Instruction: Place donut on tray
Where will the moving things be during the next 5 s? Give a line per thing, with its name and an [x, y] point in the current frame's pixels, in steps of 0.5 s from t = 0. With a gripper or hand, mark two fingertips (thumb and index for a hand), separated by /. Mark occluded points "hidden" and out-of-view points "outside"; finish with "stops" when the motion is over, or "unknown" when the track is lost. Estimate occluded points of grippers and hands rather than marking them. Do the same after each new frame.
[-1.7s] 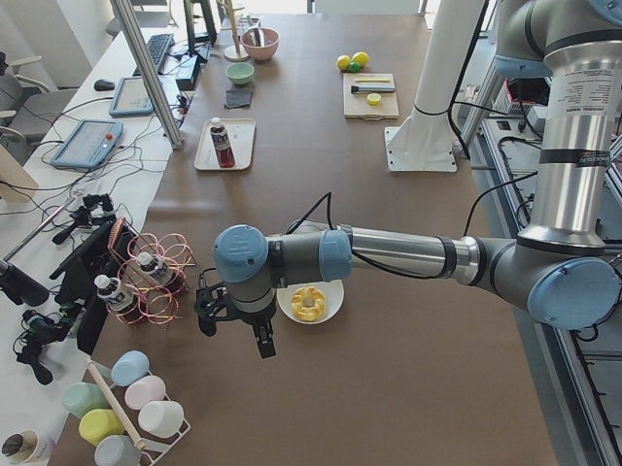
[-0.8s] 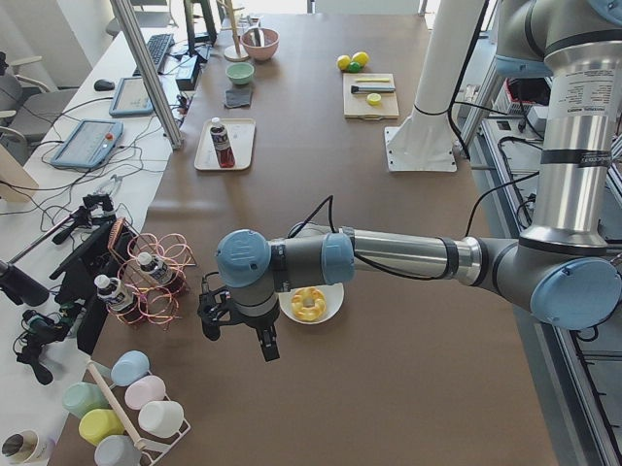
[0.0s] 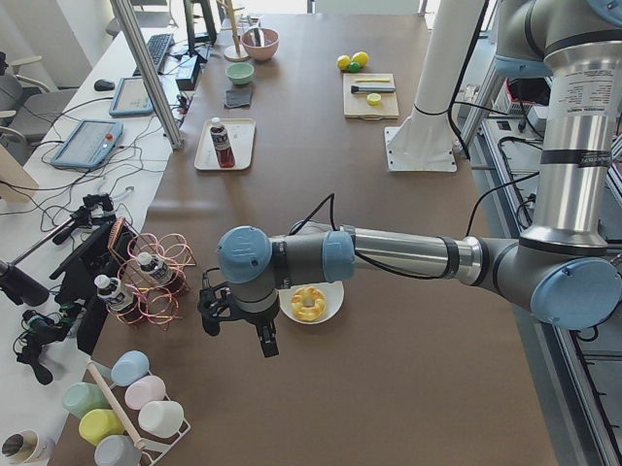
robot's left gripper: [271, 347]/[264, 310] [271, 346]/[264, 308] [267, 339]/[262, 302] [267, 337]/[264, 300] [268, 338]/[266, 301] [268, 337]/[266, 300] [264, 329]/[265, 293] [280, 317]/[284, 283] [302, 328]/[303, 296] [315, 342]/[317, 312] [317, 341]/[319, 314]

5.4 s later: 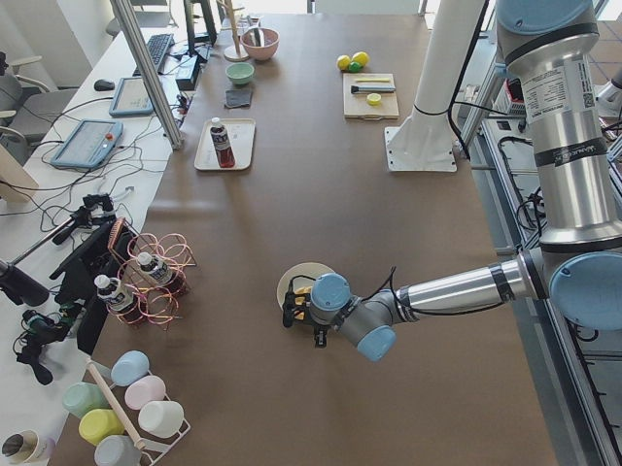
yellow braided donut: [306, 303] [306, 303] [306, 303] hidden hidden hidden hidden hidden [287, 116] [294, 108] [300, 103]
round white plate: [310, 293] [310, 293] [310, 293] [309, 281] [309, 266] [303, 233] [294, 185] [287, 139] [286, 112] [293, 105] [299, 100]
robot's left gripper: [317, 339]/[319, 315] [318, 338]/[319, 318] [318, 333]/[319, 320] [317, 325]/[317, 321] [315, 307]/[315, 305] [302, 267]/[302, 265] [293, 207]/[292, 206] [291, 150]/[291, 150] [303, 127]/[302, 127] [309, 120]/[308, 120] [314, 114]/[314, 114]
robot's right gripper: [313, 3]/outside [313, 4]/outside [314, 4]/outside [314, 4]/outside [313, 4]/outside [311, 2]/outside [308, 3]/outside [301, 4]/outside [290, 7]/[290, 3] [287, 29]/[286, 27] [287, 49]/[287, 48]

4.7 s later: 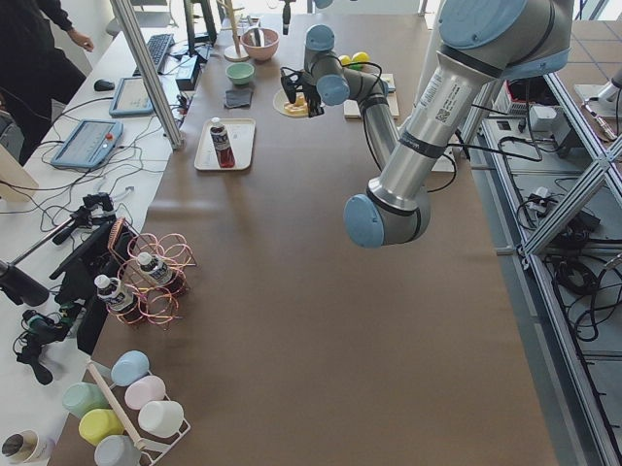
yellow braided donut: [296, 105] [303, 102] [308, 100] [308, 98] [306, 98] [304, 97] [303, 95] [303, 94] [296, 93] [283, 94] [270, 94]
round white plate: [295, 102] [302, 99] [307, 96] [307, 94] [305, 94] [303, 94] [302, 93] [302, 93] [295, 92] [283, 91] [272, 90]
human hand on the left: outside outside [77, 92]/[76, 98] [96, 72]/[102, 76] [101, 74]/[108, 79] stops
human hand on the right: [87, 49]/[92, 50] [99, 53]/[107, 52] [110, 56]/[119, 54] [105, 59]/[112, 62] [110, 61]/[117, 64] [114, 62]/[121, 66] [114, 62]/[121, 66] [114, 62]/[121, 66] [121, 59]/[129, 62] [137, 52]/[145, 53] [152, 45]/[160, 44]
robot's left gripper: [311, 117]/[311, 116] [317, 114]/[317, 114] [323, 111]/[323, 110] [323, 109]/[323, 108] [321, 107]/[321, 106] [319, 110]/[319, 109] [319, 110]/[319, 109] [320, 110]/[317, 105] [320, 108]/[310, 90] [310, 106]/[300, 86] [306, 110]/[295, 89]
robot's right gripper: [286, 38]/[285, 36] [289, 56]/[290, 54] [294, 71]/[296, 69] [302, 75]/[304, 74] [310, 82]/[311, 80] [311, 83]/[312, 82] [312, 84]/[312, 84] [311, 84]/[311, 84] [309, 84]/[309, 84] [305, 82]/[305, 82] [288, 78]/[288, 78]

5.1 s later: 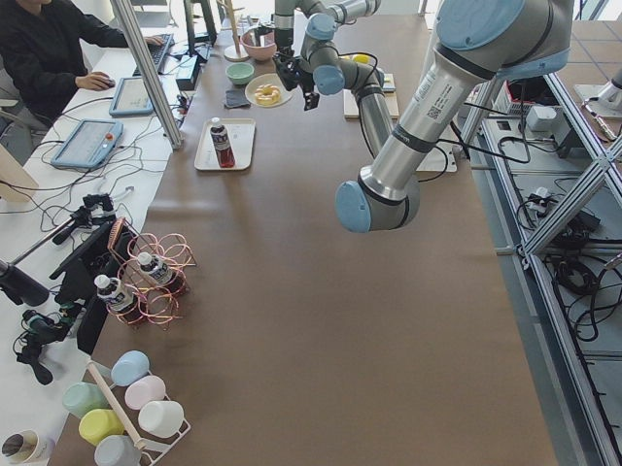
yellow braided donut: [267, 94] [251, 109] [234, 123] [226, 131] stops
round white plate: [269, 90] [253, 105] [237, 120] [230, 128] stops
robot's left gripper: [305, 111]/[294, 91] [300, 120]/[289, 99] [298, 124]/[286, 104] [294, 126]/[283, 105] [291, 126]/[280, 106] [291, 125]/[279, 104] [285, 151]/[275, 129] [267, 209]/[266, 185] [247, 270]/[245, 242] [238, 333]/[238, 299] [252, 332]/[247, 297]
robot's right gripper: [284, 79]/[284, 79] [258, 98]/[259, 98] [248, 112]/[249, 111] [244, 117]/[244, 117] [239, 118]/[245, 115] [238, 107]/[251, 102] [266, 79]/[274, 70] [284, 49]/[288, 37] [295, 23]/[293, 10] [303, 9]/outside [310, 4]/outside

